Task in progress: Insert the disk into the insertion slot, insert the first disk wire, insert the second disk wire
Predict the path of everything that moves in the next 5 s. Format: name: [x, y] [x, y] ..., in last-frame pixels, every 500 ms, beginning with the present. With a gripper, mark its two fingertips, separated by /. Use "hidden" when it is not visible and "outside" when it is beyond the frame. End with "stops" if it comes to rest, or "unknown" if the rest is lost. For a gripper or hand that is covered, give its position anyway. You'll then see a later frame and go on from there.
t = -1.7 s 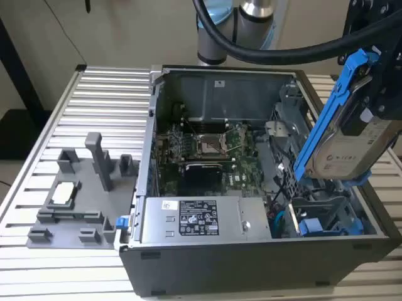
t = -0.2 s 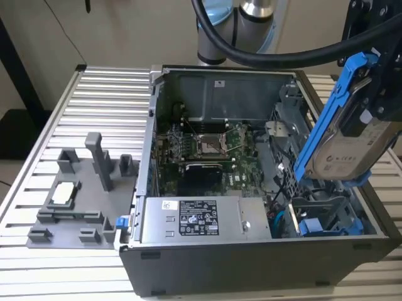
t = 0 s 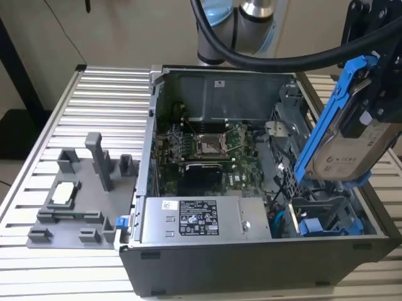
hard disk in blue caddy: [349, 132] [349, 136] [348, 141] [347, 145] [346, 149] [345, 153] [344, 157] [342, 161] [340, 165] [340, 168] [339, 172]
gripper: [322, 97]/[329, 108] [322, 100]/[329, 111] [322, 103]/[329, 114] [323, 106]/[329, 118] [323, 110]/[329, 121] [323, 113]/[329, 124] [322, 116]/[328, 127] [321, 119]/[327, 130] [319, 122]/[326, 133] [319, 125]/[326, 136] [320, 128]/[326, 139]

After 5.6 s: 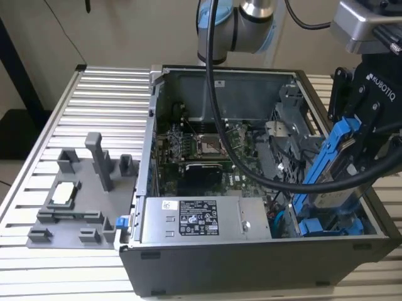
hard disk in blue caddy: [337, 176] [337, 178] [336, 179] [336, 181] [334, 182] [332, 184] [330, 185] [329, 188] [329, 190] [328, 193] [325, 198]
gripper: [319, 132]/[325, 144] [319, 134]/[325, 145] [319, 135]/[325, 147] [319, 137]/[325, 148] [317, 138]/[323, 150] [314, 138]/[320, 148] [312, 140]/[318, 150] [311, 143]/[316, 154] [310, 147]/[315, 157] stops

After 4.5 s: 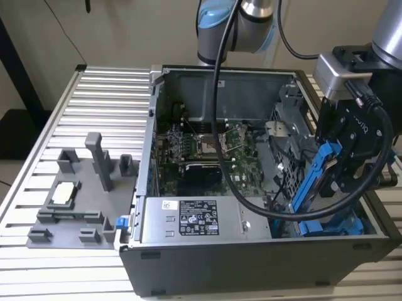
hard disk in blue caddy: [328, 193] [325, 198] [322, 203] [319, 208] [317, 213] stops
gripper: [310, 147]/[315, 157] [309, 145]/[316, 159] [312, 140]/[319, 155] [314, 137]/[321, 151] [318, 136]/[325, 151] [326, 135]/[335, 149] [330, 133]/[339, 147] [330, 131]/[339, 146] [330, 129]/[340, 143] [329, 127]/[339, 140] [328, 127]/[337, 141]

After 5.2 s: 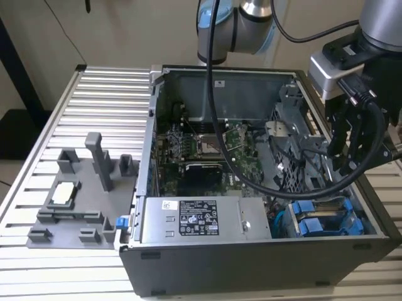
gripper: [328, 127]/[337, 141] [328, 127]/[337, 141] [330, 131]/[335, 138] [331, 133]/[334, 137] [331, 133]/[334, 137] [331, 135]/[334, 139] [332, 136]/[335, 140] stops

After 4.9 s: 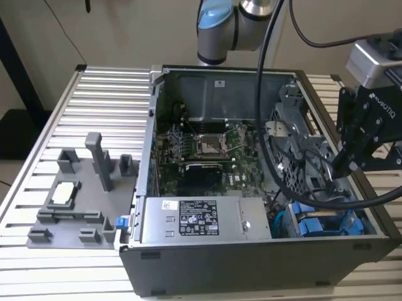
gripper: [332, 138]/[335, 142] [331, 140]/[334, 144] [331, 141]/[334, 145] [331, 144]/[334, 148] [330, 145]/[333, 149] [330, 147]/[332, 151] [332, 151]/[334, 155] [335, 153]/[337, 157] [335, 153]/[337, 158] [334, 154]/[336, 159] [333, 156]/[335, 160]

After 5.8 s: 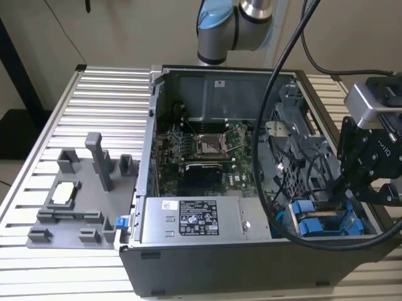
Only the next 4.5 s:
gripper: [331, 158]/[333, 162] [329, 159]/[331, 164] [329, 160]/[331, 164] [329, 160]/[331, 165] [329, 160]/[331, 165] [329, 163]/[331, 167] [329, 165]/[331, 169] stops

